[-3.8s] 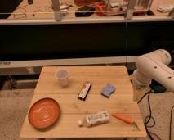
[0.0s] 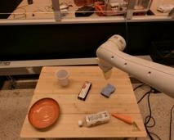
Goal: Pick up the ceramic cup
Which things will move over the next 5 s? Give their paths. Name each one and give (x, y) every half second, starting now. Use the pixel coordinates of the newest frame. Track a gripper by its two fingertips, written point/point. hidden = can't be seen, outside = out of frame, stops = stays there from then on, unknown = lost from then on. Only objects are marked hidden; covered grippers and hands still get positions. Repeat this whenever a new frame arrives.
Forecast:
robot's right gripper: (105, 79)/(95, 62) (100, 76)/(89, 60) (95, 73)/(84, 58) (90, 72)/(78, 57) (85, 72)/(73, 58) (82, 74)/(69, 60) (79, 75)/(66, 62) (76, 77)/(63, 66) (75, 80)/(61, 70) (74, 82)/(60, 72) (74, 83)/(60, 74)

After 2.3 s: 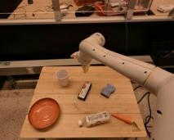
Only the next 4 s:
robot's right gripper: (84, 73)/(72, 59) (80, 74)/(67, 62) (78, 76)/(65, 64) (75, 79)/(61, 68) (74, 82)/(60, 72) (74, 82)/(60, 74) (74, 83)/(59, 75) (73, 83)/(60, 76) (68, 82)/(64, 80)

